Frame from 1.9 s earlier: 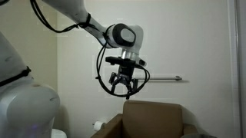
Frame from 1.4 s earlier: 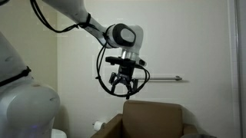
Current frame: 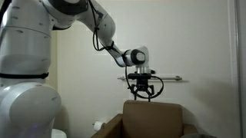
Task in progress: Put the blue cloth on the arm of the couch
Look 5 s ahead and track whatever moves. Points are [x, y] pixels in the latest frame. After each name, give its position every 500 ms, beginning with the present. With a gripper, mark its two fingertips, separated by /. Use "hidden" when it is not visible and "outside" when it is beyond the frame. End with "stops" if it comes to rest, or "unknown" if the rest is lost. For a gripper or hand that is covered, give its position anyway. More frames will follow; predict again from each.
gripper: [149, 102]/[136, 100] [152, 103]/[139, 102] [151, 105]/[138, 103] [148, 117]/[136, 114] outside outside outside outside outside outside outside

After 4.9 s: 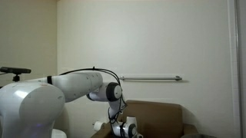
light blue cloth: hidden hidden [130, 136] [129, 134] [126, 131] [119, 122] [111, 113] [107, 111] [109, 117] [111, 121] [113, 122]
gripper: outside outside outside [132, 133]/[131, 133] [128, 127]/[128, 127] [127, 123]/[127, 123] [118, 103]/[118, 103] [107, 103]/[107, 103] [113, 110]/[113, 110] [115, 116]/[114, 116] [116, 114]/[112, 116]

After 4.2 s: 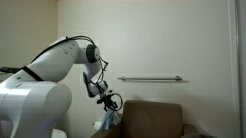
gripper: [114, 113]/[114, 113] [115, 116]/[114, 116] [116, 113]/[111, 115] [114, 109]/[106, 112] [114, 98]/[107, 101] [123, 96]/[115, 100] [142, 106]/[133, 109] [140, 105]/[131, 107] [153, 102]/[144, 102] [180, 107]/[170, 103] [195, 125]/[185, 118]

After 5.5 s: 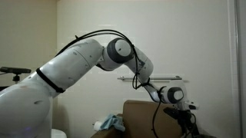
dark grey towel: [198, 136] [196, 136] [195, 135] [194, 136] [194, 136] [194, 136] [194, 136] [194, 136] [192, 136] [188, 135] [176, 133]
gripper: outside/[185, 133] outside/[187, 136] [189, 133]/[187, 132] [176, 117]/[176, 117] [172, 125]/[168, 122] [181, 132]/[174, 126] [190, 134]/[183, 128] outside/[187, 133] outside/[188, 136] outside [182, 119]/[181, 118]

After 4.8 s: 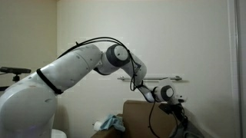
dark grey towel: [186, 134] [162, 131] [137, 128] [114, 126] [110, 128] [107, 130] [103, 132] [102, 131] stops
gripper: [186, 128]/[185, 128] [172, 108]/[171, 108] [143, 104]/[143, 104] [113, 113]/[112, 113] [96, 119]/[95, 119] [93, 129]/[92, 129] [100, 130]/[98, 130] [94, 129]/[93, 129] [93, 130]/[89, 129] [95, 128]/[85, 128] [96, 123]/[84, 123]

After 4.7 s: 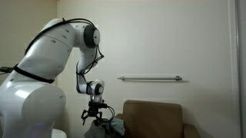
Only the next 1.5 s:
gripper: [96, 126]/[84, 125] [97, 119]/[86, 119] [105, 103]/[95, 105] [126, 100]/[115, 101]

